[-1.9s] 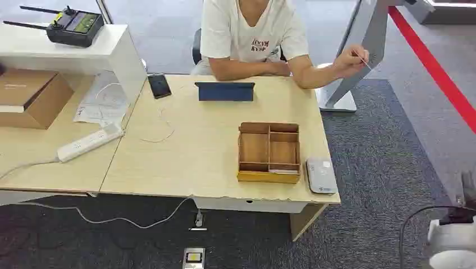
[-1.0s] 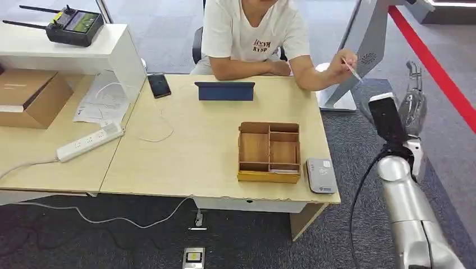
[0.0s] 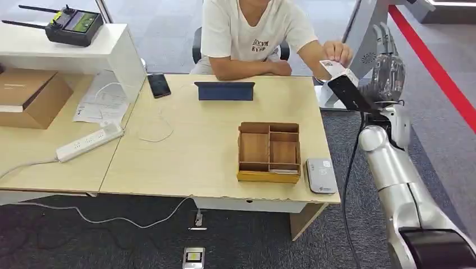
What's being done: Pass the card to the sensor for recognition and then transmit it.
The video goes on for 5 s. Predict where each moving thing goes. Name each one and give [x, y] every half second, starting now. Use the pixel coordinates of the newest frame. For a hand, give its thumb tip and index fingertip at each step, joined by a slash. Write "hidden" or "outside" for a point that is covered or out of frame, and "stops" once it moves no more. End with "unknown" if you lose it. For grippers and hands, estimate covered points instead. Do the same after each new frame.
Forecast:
white ID card: [334, 69] [352, 61] [359, 69] [352, 94] [345, 125] [340, 148] [335, 160] [330, 161] [328, 158] [322, 146] [318, 110]
black smartphone: [159, 85] [159, 85] [159, 85] [159, 85] [165, 82] [186, 45] [197, 25] [196, 27] [195, 33] stops
robot hand: [356, 84]/[374, 26] [354, 77]/[355, 49] [354, 75]/[351, 64] [346, 99]/[343, 90] [340, 129]/[338, 122] [336, 152]/[335, 144] [330, 163]/[330, 156] [326, 165]/[325, 158] [323, 161]/[322, 154] [317, 150]/[315, 143] [313, 114]/[311, 106]
human hand on the left: [284, 64]/[291, 71] [285, 64]/[292, 71] [285, 64]/[292, 71] [221, 61]/[214, 67] [183, 68]/[166, 73] [192, 40]/[174, 46] [199, 18]/[185, 26] [201, 20]/[186, 29] [205, 26]/[188, 36] [207, 30]/[193, 38] [206, 30]/[193, 36]
human hand on the right: [331, 59]/[338, 59] [341, 57]/[349, 56] [314, 74]/[326, 67] [294, 96]/[305, 98] [285, 100]/[295, 107] [285, 98]/[295, 105] [285, 98]/[295, 105] [285, 98]/[295, 105] [285, 98]/[295, 105] [293, 85]/[303, 93] [297, 72]/[313, 78]

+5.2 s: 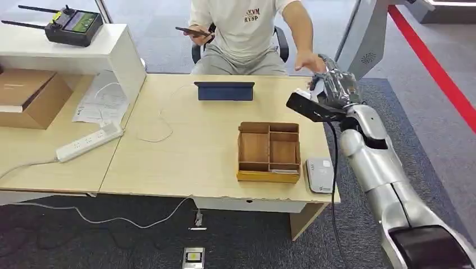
white ID card: [317, 90] [309, 79] [311, 82] [310, 86] [303, 91] [295, 99] stops
black smartphone: [193, 31] [196, 30] [198, 25] [200, 21] [201, 19] [200, 36] [200, 42] [199, 39] [201, 37] [207, 35] [221, 27]
robot hand: [312, 94]/[310, 86] [305, 84]/[305, 76] [304, 86]/[308, 60] [296, 90]/[304, 52] [277, 97]/[289, 56] [279, 152]/[283, 102] [284, 169]/[287, 123] [282, 170]/[294, 123] [280, 181]/[286, 135] [283, 188]/[282, 145] [281, 188]/[282, 148]
human hand on the left: [205, 29]/[190, 35] [206, 27]/[190, 33] [207, 22]/[191, 28] [208, 18]/[192, 24] [206, 13]/[193, 22] [203, 29]/[192, 39] [202, 34]/[191, 44] [202, 32]/[191, 42] [203, 31]/[192, 40] [204, 28]/[197, 37] [218, 20]/[213, 30]
human hand on the right: [296, 68]/[316, 74] [299, 76]/[310, 75] [301, 77]/[312, 78] [301, 80]/[310, 82] [297, 86]/[305, 88] [296, 92]/[306, 98] [292, 95]/[299, 102] [291, 94]/[299, 102] [285, 86]/[293, 93] [256, 45]/[257, 53] [232, 22]/[219, 33]

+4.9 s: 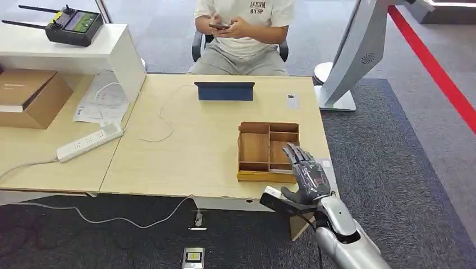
gold card: [283, 171] [283, 171] [283, 171] [283, 171] [283, 171] [283, 171] [283, 171] [283, 172] [286, 163] [292, 141] [298, 119]
black smartphone: [220, 26] [226, 30] [226, 36] [226, 36] [198, 57] [170, 79] stops
robot hand: [281, 189]/[283, 149] [280, 187]/[281, 148] [277, 184]/[280, 146] [277, 184]/[280, 146] [278, 181]/[281, 143] [278, 178]/[282, 140] [278, 177]/[281, 151] [279, 176]/[280, 161] [283, 167]/[283, 158] [292, 145]/[291, 134] [302, 123]/[300, 110]
human hand on the left: [216, 19]/[212, 29] [222, 24]/[218, 33] [222, 30]/[217, 39] [220, 30]/[216, 39] [196, 49]/[185, 58] [171, 69]/[155, 78] [171, 70]/[154, 79] stops
human hand on the right: [231, 21]/[219, 32] [237, 25]/[222, 36] [234, 32]/[219, 42] [235, 32]/[220, 41] [250, 55]/[244, 62] [264, 77]/[268, 83] [263, 78]/[267, 85] [263, 80]/[267, 86] [266, 81]/[272, 88] [276, 83]/[284, 90] [285, 84]/[296, 92]

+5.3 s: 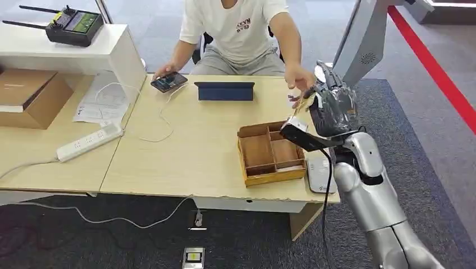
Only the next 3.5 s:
gold card: [302, 106] [299, 75] hidden hidden hidden [286, 92] stops
black smartphone: [169, 82] [170, 80] [183, 68] [197, 55] [214, 51] [232, 50] [239, 53] [238, 59]
robot hand: [307, 110]/[305, 95] [302, 82]/[299, 67] [297, 71]/[294, 40] [292, 60]/[288, 13] outside outside outside outside
human hand on the left: [168, 72]/[153, 80] [167, 72]/[153, 77] [179, 61]/[168, 67] [191, 50]/[184, 57] [208, 45]/[202, 54] [226, 41]/[221, 53] [234, 43]/[229, 56] [234, 48]/[228, 62]
human hand on the right: [291, 85]/[303, 93] [294, 76]/[303, 74] [291, 78]/[298, 79] [288, 81]/[293, 84] [272, 66]/[275, 74] [254, 48]/[253, 60] [245, 44]/[245, 58] [243, 50]/[245, 63]

